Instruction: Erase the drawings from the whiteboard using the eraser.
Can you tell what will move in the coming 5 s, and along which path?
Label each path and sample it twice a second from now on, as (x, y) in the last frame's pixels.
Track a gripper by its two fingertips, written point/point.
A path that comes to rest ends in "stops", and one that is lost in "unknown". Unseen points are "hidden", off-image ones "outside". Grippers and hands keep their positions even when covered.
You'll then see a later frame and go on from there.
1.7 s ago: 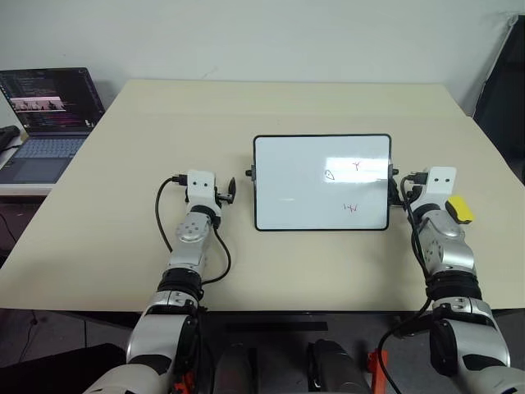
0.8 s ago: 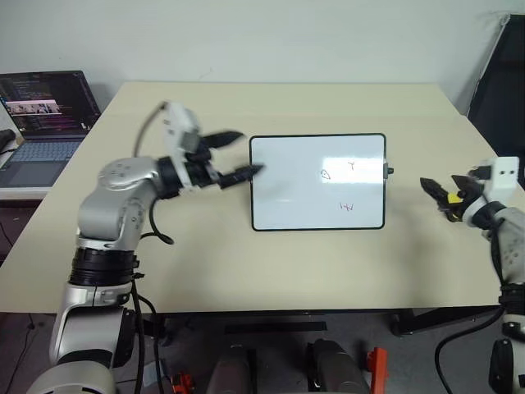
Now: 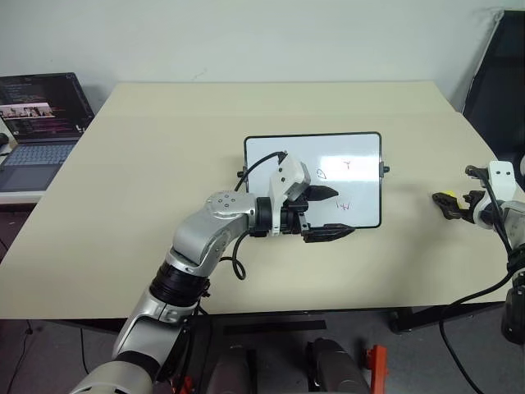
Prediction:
yellow and black eraser: (449, 204) (449, 204) (449, 190) (404, 148) (348, 150) (356, 164) (362, 162) (389, 148) (414, 159) (423, 179) (406, 174)
left gripper: (355, 229)/(339, 194) (354, 229)/(338, 193) (343, 224)/(327, 188) (299, 208)/(282, 175) (280, 211)/(262, 180) (283, 210)/(265, 179) (284, 208)/(266, 176) (267, 201)/(249, 168) (248, 196)/(230, 163) (246, 199)/(229, 167) (249, 201)/(232, 169)
right gripper: (432, 195)/(462, 195) (434, 196)/(456, 197) (435, 183)/(452, 184) (392, 147)/(410, 142) (340, 155)/(355, 142) (348, 169)/(363, 155) (355, 167)/(370, 153) (379, 154)/(397, 140) (401, 166)/(420, 151) (410, 185)/(429, 171) (392, 180)/(411, 165)

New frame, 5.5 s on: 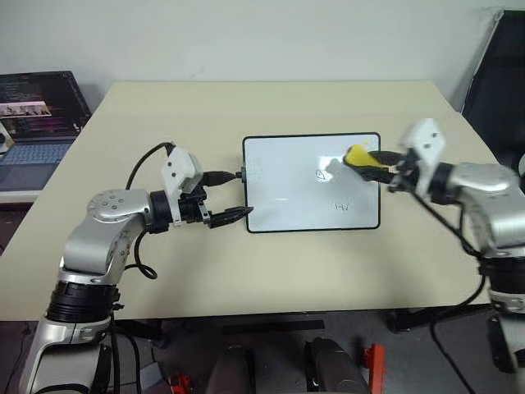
yellow and black eraser: (363, 160) (344, 165) (336, 171) (329, 176) (382, 156) (420, 184) (420, 188) (386, 186) (350, 195) (353, 212) (423, 164)
left gripper: (253, 209)/(237, 176) (256, 213)/(239, 182) (257, 214)/(241, 184) (258, 216)/(242, 185) (263, 210)/(247, 177) (260, 210)/(244, 177) (260, 209)/(244, 177) (261, 213)/(245, 181) (263, 218)/(247, 186) (266, 216)/(249, 185) (284, 213)/(268, 180)
right gripper: (349, 167)/(368, 152) (334, 170)/(351, 157) (330, 177)/(345, 163) (326, 184)/(339, 170) (373, 164)/(390, 150) (408, 190)/(426, 176) (407, 194)/(424, 180) (377, 193)/(392, 179) (346, 201)/(358, 186) (348, 219)/(360, 204) (416, 171)/(432, 157)

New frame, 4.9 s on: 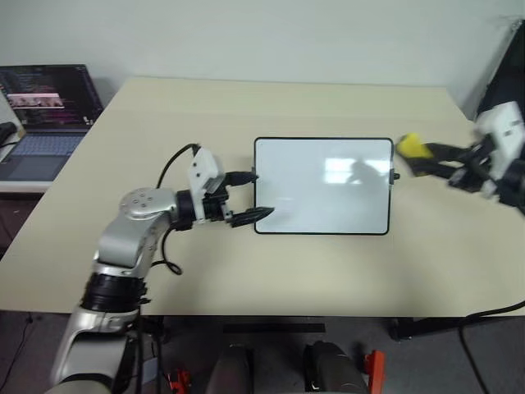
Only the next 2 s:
yellow and black eraser: (414, 152) (460, 212) (464, 214) (468, 217) (470, 219)
left gripper: (275, 209)/(258, 176) (321, 231)/(308, 194) (287, 213)/(264, 188) (245, 190)/(207, 179) (222, 185)/(178, 185)
right gripper: (406, 161)/(424, 144) (454, 213)/(462, 207) (438, 204)/(458, 198) (417, 191)/(452, 188) (394, 185)/(438, 185)

